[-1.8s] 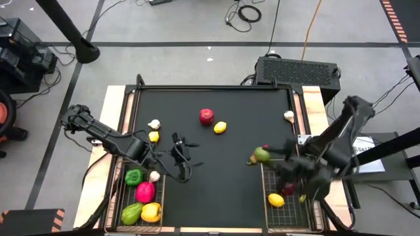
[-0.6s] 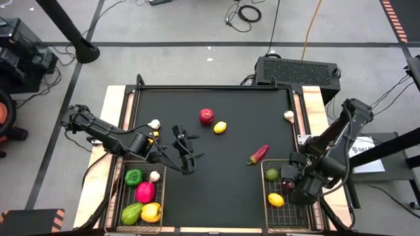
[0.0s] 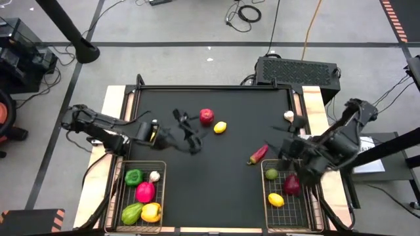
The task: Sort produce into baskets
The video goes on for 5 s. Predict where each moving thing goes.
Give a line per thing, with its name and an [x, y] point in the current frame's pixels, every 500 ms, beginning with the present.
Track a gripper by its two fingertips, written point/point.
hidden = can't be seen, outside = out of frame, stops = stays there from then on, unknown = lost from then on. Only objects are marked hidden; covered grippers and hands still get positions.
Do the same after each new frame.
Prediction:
red and yellow apple: [207, 117] [207, 117] [207, 117] [207, 117] [207, 117] [207, 117] [217, 128] [229, 141] [244, 157] [267, 173] [275, 173]
left gripper: [199, 117]/[207, 133] [209, 110]/[211, 126] [209, 111]/[211, 125] [209, 111]/[210, 125] [209, 112]/[210, 124] [209, 112]/[209, 124] [218, 123]/[218, 133] [230, 137]/[228, 145] [244, 152]/[242, 159] [268, 169]/[265, 174] [277, 170]/[274, 175]
right gripper: [270, 127]/[264, 140] [255, 132]/[251, 144] [256, 131]/[252, 143] [256, 130]/[252, 142] [256, 130]/[252, 142] [256, 130]/[252, 142] [259, 129]/[255, 143] [263, 129]/[259, 144] [268, 127]/[264, 142] [272, 124]/[268, 138] [272, 125]/[268, 138]

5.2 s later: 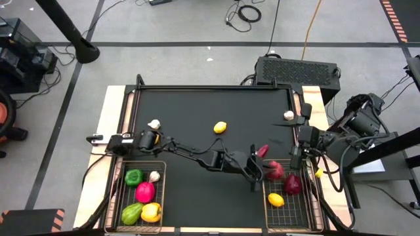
red and yellow apple: [274, 171] [274, 178] [274, 185] stops
yellow lemon: [276, 200] [280, 205] [284, 211] stops
left gripper: [276, 167]/[274, 173] [248, 149]/[247, 160] [220, 131]/[219, 146] [186, 123]/[186, 138] [162, 120]/[165, 133] [156, 120]/[161, 131] stops
right gripper: [272, 125]/[268, 138] [270, 126]/[265, 140] [269, 128]/[263, 141] [266, 125]/[260, 137] [260, 125]/[254, 138] [253, 128]/[250, 140] [253, 125]/[249, 137] stops

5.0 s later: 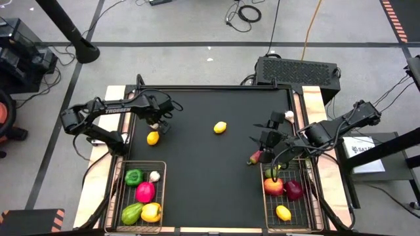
white garlic bulb: [154, 124] [154, 124] [154, 124] [154, 124] [154, 124] hidden hidden hidden hidden hidden [154, 189]
left gripper: [154, 119]/[159, 129] [154, 119]/[159, 129] [154, 119]/[159, 129] [153, 120]/[159, 129] [153, 120]/[158, 128] [152, 120]/[157, 127] [153, 120]/[157, 127] [154, 119]/[158, 126] [152, 128]/[156, 134] [150, 166]/[144, 172] [157, 187]/[150, 193]

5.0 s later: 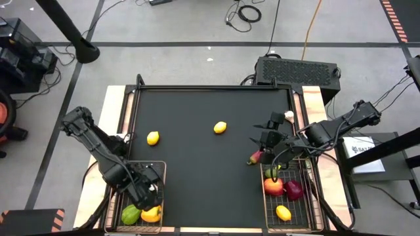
white garlic bulb: [154, 189] [156, 194] [157, 197] stops
left gripper: [157, 187]/[150, 193] [170, 157]/[173, 168] [180, 132]/[190, 148] [181, 131]/[191, 147] [183, 130]/[193, 146] [189, 130]/[197, 146] stops
right gripper: [253, 126]/[249, 138] [267, 115]/[265, 128] [279, 107]/[277, 121] [283, 108]/[280, 121] [286, 110]/[282, 121] [287, 111]/[283, 122] stops

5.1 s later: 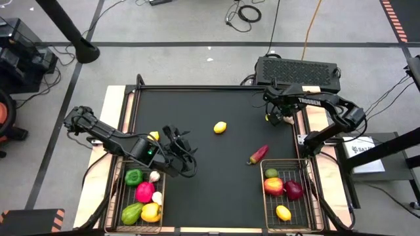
white garlic bulb: [288, 118] [288, 118] [285, 121] [272, 125] [244, 128] [216, 131] [215, 153] [212, 156] stops
left gripper: [190, 131]/[198, 148] [190, 131]/[198, 148] [190, 131]/[198, 148] [189, 132]/[197, 149] [185, 135]/[194, 151] [181, 138]/[191, 153] [199, 149]/[206, 165] [210, 152]/[215, 172] [210, 152]/[214, 168] [211, 153]/[213, 163] [211, 154]/[213, 162]
right gripper: [288, 113]/[285, 122] [288, 113]/[285, 122] [285, 117]/[282, 125] [273, 120]/[270, 128] [245, 122]/[243, 132] [218, 124]/[216, 135] [217, 146]/[216, 158] [214, 149]/[213, 162] stops

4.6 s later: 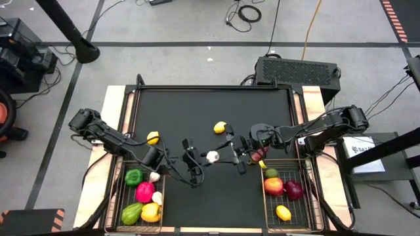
white garlic bulb: [213, 157] [213, 157] [212, 157] [201, 161] [168, 183] [140, 197] hidden [130, 199] stops
left gripper: [211, 153]/[213, 163] [211, 154]/[213, 162] [211, 154]/[212, 162] [200, 158]/[200, 166] [171, 180]/[164, 187] [143, 196]/[135, 201] [140, 195]/[128, 201] [149, 160]/[154, 170] [166, 136]/[172, 144] [170, 132]/[175, 140] [171, 132]/[175, 140]
right gripper: [214, 149]/[214, 162] [214, 149]/[214, 162] [212, 148]/[214, 165] [212, 145]/[217, 166] [217, 144]/[224, 165] [217, 144]/[224, 165] [217, 145]/[224, 165] [220, 127]/[221, 147] [215, 120]/[219, 136] stops

